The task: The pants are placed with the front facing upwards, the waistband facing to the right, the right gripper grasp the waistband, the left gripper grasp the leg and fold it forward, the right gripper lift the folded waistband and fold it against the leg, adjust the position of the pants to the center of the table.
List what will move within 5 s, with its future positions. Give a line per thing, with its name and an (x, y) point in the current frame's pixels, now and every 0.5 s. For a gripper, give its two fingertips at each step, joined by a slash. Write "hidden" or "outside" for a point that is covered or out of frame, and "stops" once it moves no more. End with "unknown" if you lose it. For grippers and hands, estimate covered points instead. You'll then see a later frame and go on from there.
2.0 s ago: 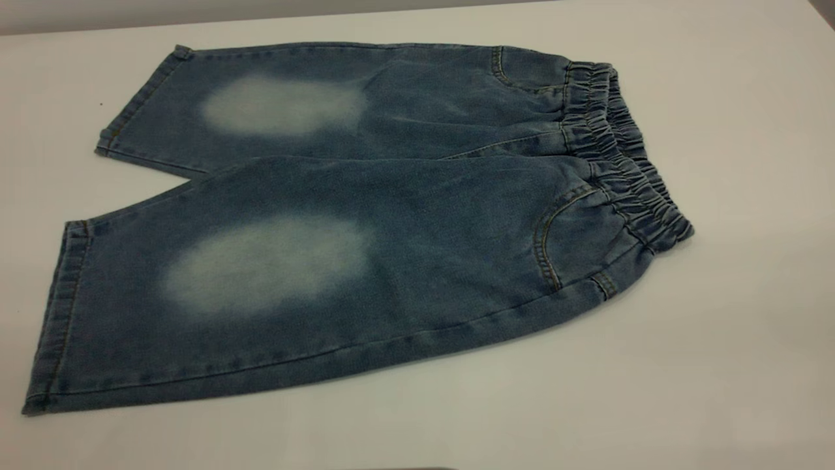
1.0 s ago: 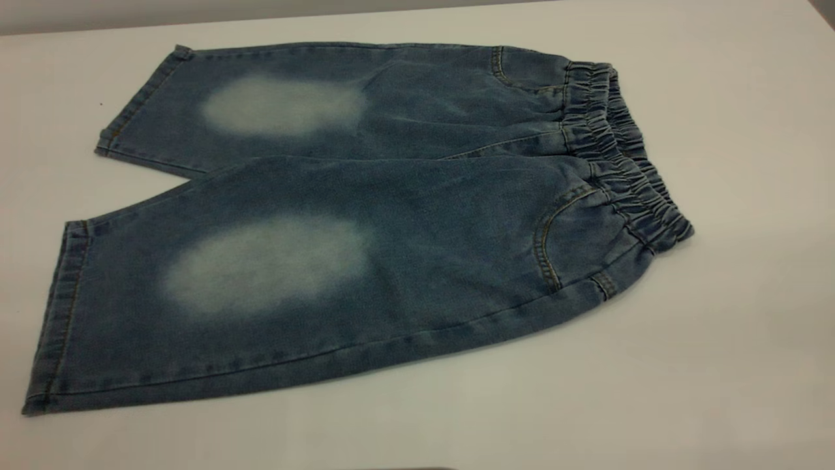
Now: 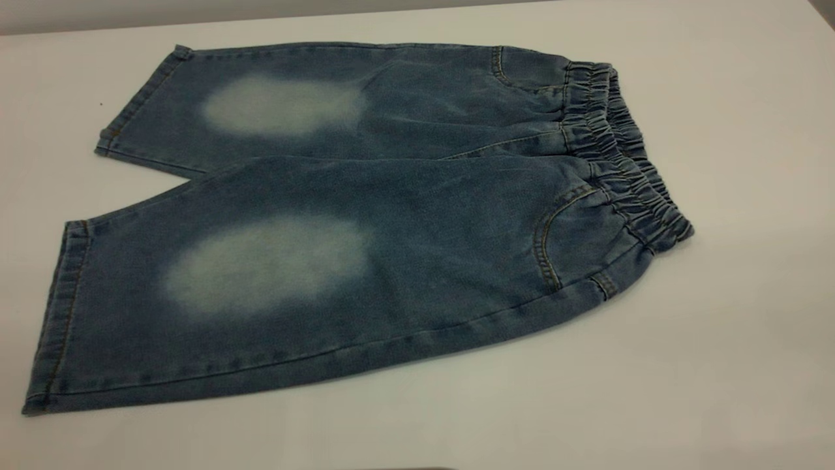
robot's left gripper: outside outside outside outside outside outside/(10, 4) outside/(10, 4) outside/(10, 4) outside/(11, 4) outside/(12, 5) outside/(48, 80)
robot's right gripper: outside outside outside outside (722, 147)/(777, 174) (655, 196)/(704, 228) (638, 200)/(684, 230) (592, 193)/(623, 228) (603, 120)/(618, 166) (630, 140)/(644, 178) (639, 187)/(641, 190)

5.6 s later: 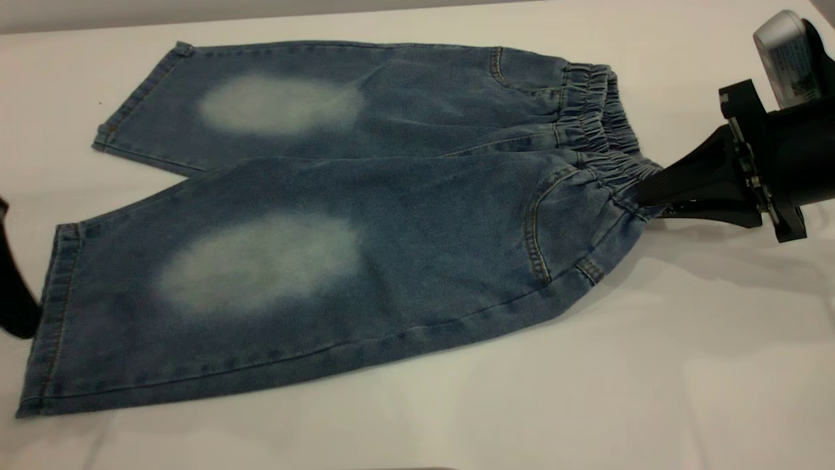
blue denim pants: (339, 217) (339, 217) (339, 217) (338, 217) (337, 217) (357, 174) (378, 131) (402, 122) (425, 114) (432, 108) (437, 95)
robot's left gripper: outside/(28, 301) outside/(8, 318) outside/(48, 373) (1, 399)/(62, 385) (35, 383)/(41, 383) (22, 282)/(28, 281) outside (92, 48)/(98, 48) (171, 14)/(176, 14) (221, 9)/(225, 9) (231, 5)/(235, 6)
robot's right gripper: (639, 192)/(641, 195) (639, 192)/(641, 195) (639, 192)/(641, 195) (639, 192)/(641, 195) (638, 194)/(640, 197) (655, 118)/(656, 121) (695, 99)/(697, 102) (717, 74)/(719, 76) (704, 44)/(706, 46) (691, 34)/(693, 36) outside

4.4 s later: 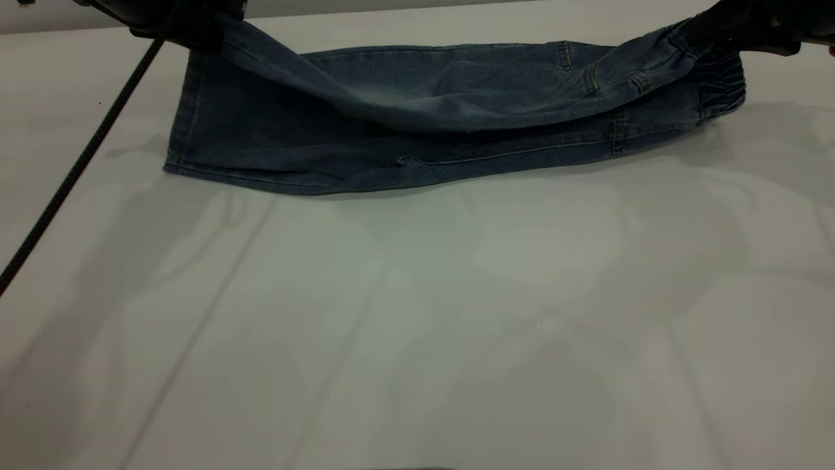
blue denim pants: (431, 111) (437, 96) (440, 95) (440, 87) (443, 91) (444, 93) (444, 93) (441, 93) (421, 92) (392, 93) (373, 95)
robot's left gripper: (218, 11)/(223, 12) (231, 8)/(235, 8) (230, 3)/(235, 4) (230, 1)/(235, 1) outside outside/(263, 8) outside/(268, 1) outside/(301, 5) (313, 13)/(359, 19) (400, 84)/(441, 95) (410, 88)/(450, 100)
robot's right gripper: (693, 36)/(695, 38) outside outside/(681, 10) outside outside/(676, 30) (728, 4)/(754, 51) (708, 56)/(731, 100) (657, 60)/(673, 91) (656, 49)/(659, 53) outside outside

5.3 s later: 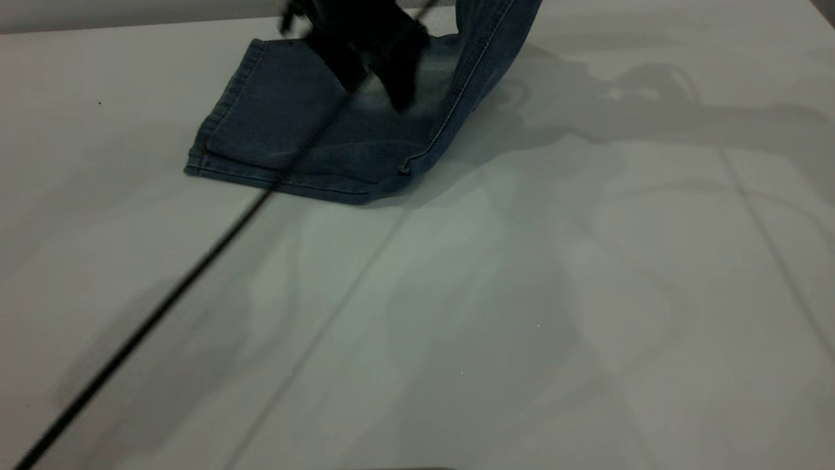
blue denim pants: (369, 95) (369, 95) (358, 99) (349, 102) (346, 107) (334, 116) (334, 116) (334, 116) (333, 116) (326, 115) (320, 113)
robot's left gripper: (376, 60)/(416, 77) (257, 40)/(297, 58) (250, 97)/(290, 112) (252, 35)/(293, 50) outside outside outside outside (424, 30)/(466, 38) (342, 60)/(378, 85) (279, 5)/(321, 30)
robot's right gripper: outside outside outside outside outside (285, 45)/(319, 59) outside outside outside stops

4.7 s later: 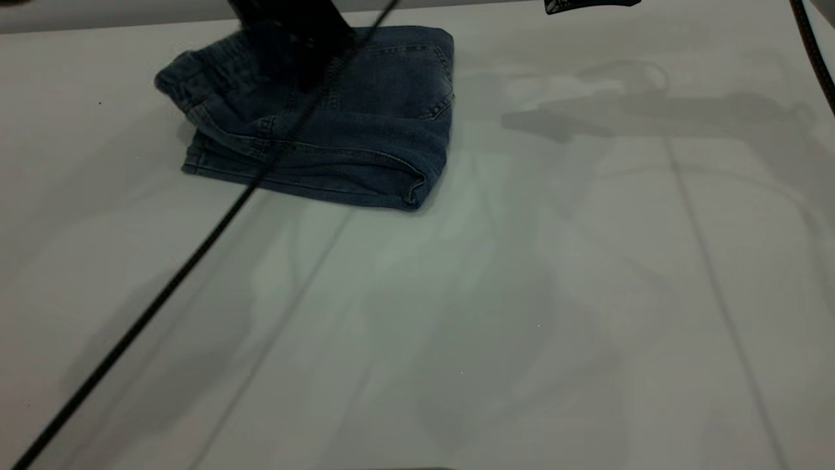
blue denim pants: (321, 114) (319, 113) (317, 113) (315, 115) (315, 115) (337, 118) (350, 119) stops
robot's left gripper: (289, 28)/(326, 59) (332, 23)/(369, 44) outside outside/(344, 23) (325, 83)/(337, 112) (363, 95)/(395, 115) outside outside outside outside outside

